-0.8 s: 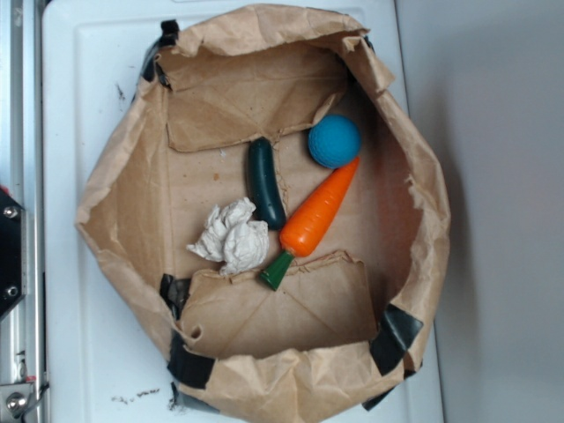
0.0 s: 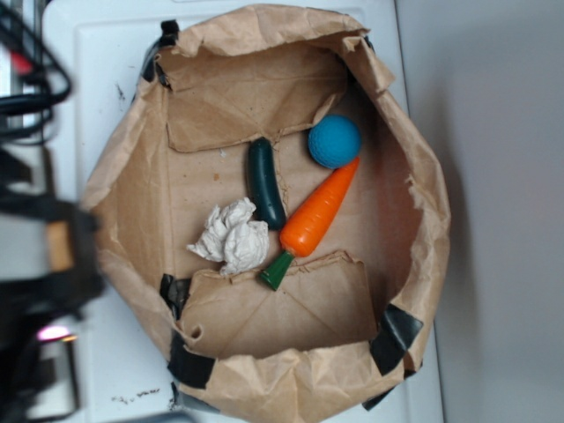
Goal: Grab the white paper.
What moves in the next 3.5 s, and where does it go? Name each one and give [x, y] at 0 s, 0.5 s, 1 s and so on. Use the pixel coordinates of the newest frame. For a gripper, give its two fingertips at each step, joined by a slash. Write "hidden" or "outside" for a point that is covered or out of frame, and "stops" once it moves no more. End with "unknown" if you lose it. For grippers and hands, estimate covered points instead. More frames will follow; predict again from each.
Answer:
black robot gripper: outside [236, 182]/[233, 264] [231, 180]/[226, 263] [223, 182]/[219, 266] [219, 191]/[216, 281] [231, 187]/[229, 282] [256, 181]/[259, 272] [258, 174]/[256, 263]

